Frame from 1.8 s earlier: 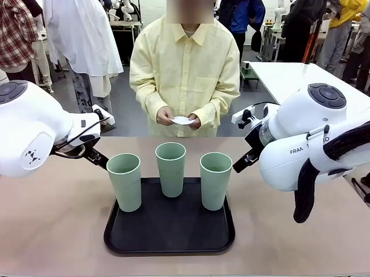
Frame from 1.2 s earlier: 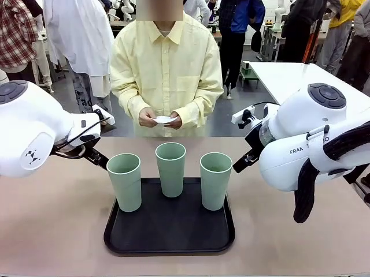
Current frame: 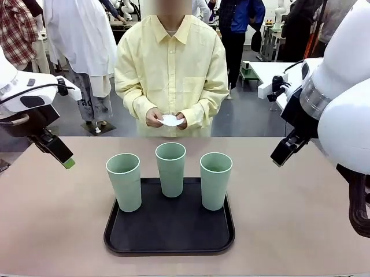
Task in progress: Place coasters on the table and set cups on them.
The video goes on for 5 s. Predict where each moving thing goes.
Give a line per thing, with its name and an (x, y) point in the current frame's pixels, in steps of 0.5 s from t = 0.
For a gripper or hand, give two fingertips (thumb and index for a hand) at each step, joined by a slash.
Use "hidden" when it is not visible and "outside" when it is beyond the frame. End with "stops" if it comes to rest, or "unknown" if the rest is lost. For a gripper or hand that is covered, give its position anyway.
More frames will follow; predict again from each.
white scalloped paper coaster: (170, 120) (172, 121) (174, 122) (175, 122) (175, 122) (154, 132) (120, 148) (85, 165) (72, 171) stops
white scalloped paper coaster: (170, 121) (172, 121) (174, 122) (175, 122) (175, 122) (176, 121) (177, 121) (179, 120) (173, 121) (164, 123) (161, 123)
white scalloped paper coaster: (170, 121) (172, 121) (174, 122) (175, 122) (175, 122) (176, 121) (177, 121) (179, 120) (173, 121) (164, 123) (161, 123)
hand on the left: (162, 119)/(162, 124) (164, 120)/(164, 125) (166, 121)/(166, 126) (167, 121)/(167, 126) (168, 121)/(168, 126) (148, 131)/(146, 134) (116, 147)/(108, 148) (83, 163)/(71, 162) (100, 154)/(90, 154) (149, 129)/(145, 132) (157, 123)/(156, 128)
hand on the right: (177, 118)/(177, 125) (179, 119)/(179, 126) (181, 120)/(180, 126) (182, 120)/(181, 126) (183, 120)/(182, 126) (184, 119)/(182, 126) (185, 118)/(182, 125) (186, 118)/(183, 123) (180, 118)/(179, 124) (169, 120)/(171, 125) (166, 120)/(168, 126)
robot's left gripper: (69, 165)/(49, 149) (72, 160)/(52, 149) (39, 121)/(38, 137) (24, 137)/(22, 161) (26, 133)/(24, 159) (26, 135)/(24, 161) (27, 135)/(24, 161) (26, 135)/(24, 161) (26, 135)/(24, 161) (26, 135)/(24, 161) (34, 135)/(28, 152)
robot's right gripper: (301, 142)/(277, 162) (301, 144)/(275, 159) (323, 152)/(306, 139) (346, 164)/(335, 142) (364, 172)/(355, 147) stops

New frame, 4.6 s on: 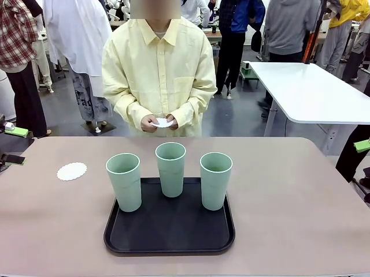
white scalloped paper coaster: (162, 123) (161, 123) (165, 122) (169, 122) (170, 122) (172, 121) stops
white scalloped paper coaster: (162, 123) (161, 123) (165, 122) (169, 122) (170, 122) (172, 121) stops
hand on the left: (158, 123)/(157, 128) (157, 123)/(156, 128) (161, 121)/(160, 126) (164, 121)/(163, 126) (166, 121)/(166, 126) (167, 120)/(167, 126) stops
hand on the right: (167, 121)/(169, 126) (166, 120)/(168, 126) (172, 119)/(172, 125) (176, 120)/(177, 126) (178, 120)/(178, 126) (180, 119)/(180, 125) stops
robot's left gripper: (26, 135)/(24, 161) (40, 134)/(32, 147) (60, 169)/(52, 155) (59, 172)/(53, 153) (62, 168)/(59, 148) (78, 165)/(86, 145) (71, 165)/(85, 147) (82, 165)/(94, 147) (77, 163)/(89, 145) (78, 164)/(90, 146) (78, 181)/(89, 162)

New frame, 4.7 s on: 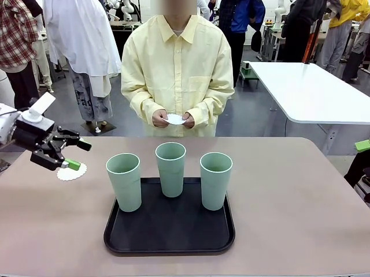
light green plastic cup: (125, 182) (125, 182) (125, 182) (125, 182) (125, 182) (125, 182) (125, 182) (125, 174) (114, 142) (98, 113) (84, 114)
robot's left gripper: (78, 167)/(89, 149) (80, 189)/(92, 169) (88, 192)/(100, 172) (101, 188)/(112, 170) (110, 194)/(122, 175) (115, 199)/(128, 180) (123, 197)/(132, 184) (121, 199)/(133, 182) (108, 146)/(116, 132) (102, 130)/(109, 118) (81, 129)/(87, 116)

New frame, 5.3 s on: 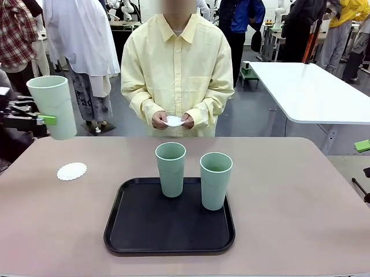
light green plastic cup: (54, 107) (38, 110) (44, 126) (46, 128) (49, 131) (54, 138) (58, 145) (61, 148) (64, 152) stops
robot's left gripper: (56, 121)/(60, 110) (41, 125)/(42, 114) (47, 139)/(48, 127) (50, 143)/(51, 130) (51, 144)/(52, 132) (56, 153)/(58, 140) (59, 159)/(60, 147) (61, 163)/(63, 151) (64, 164)/(66, 153) (62, 166)/(65, 152) (58, 171)/(63, 158)

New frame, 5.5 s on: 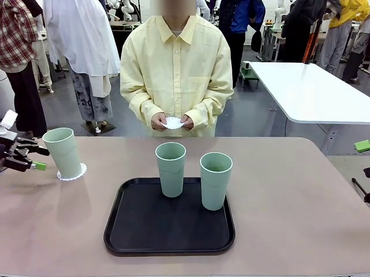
robot's left gripper: (45, 168)/(50, 154) (25, 159)/(29, 145) (42, 143)/(41, 131) (48, 145)/(41, 132) (47, 145)/(40, 132) (47, 144)/(39, 131) (9, 128)/outside outside outside outside outside

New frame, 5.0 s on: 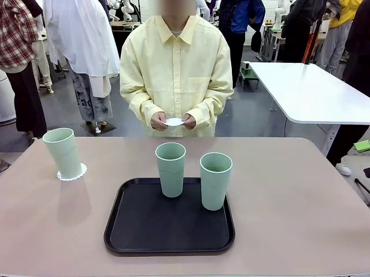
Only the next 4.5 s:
white scalloped paper coaster: (173, 122) (191, 123) (275, 167) (278, 171) stops
white scalloped paper coaster: (173, 122) (169, 114) (172, 111) (170, 112) (166, 114) (161, 116) (159, 117) (162, 117) (165, 117) (169, 117)
hand on the left: (166, 121)/(168, 126) (162, 113)/(165, 117) (164, 110)/(169, 115) (162, 111)/(167, 116) (159, 112)/(163, 117) (154, 115)/(158, 119) (153, 116)/(156, 121) (157, 117)/(159, 121) (161, 117)/(162, 121) (164, 117)/(165, 121)
hand on the right: (183, 119)/(182, 124) (201, 118)/(199, 122) (276, 158)/(285, 156) (279, 164)/(288, 159) (254, 156)/(261, 152) (189, 128)/(189, 130) (164, 117)/(162, 121) (167, 117)/(165, 120) (171, 116)/(169, 120) (174, 116)/(173, 120)
robot's right gripper: (366, 174)/(356, 150) (366, 174)/(356, 150) (366, 174)/(356, 150) (366, 174)/(356, 150) (366, 174)/(356, 150) (366, 174)/(356, 150) (347, 150)/(334, 134) (314, 136)/(310, 143) (286, 136)/(281, 150) (288, 134)/(283, 148)

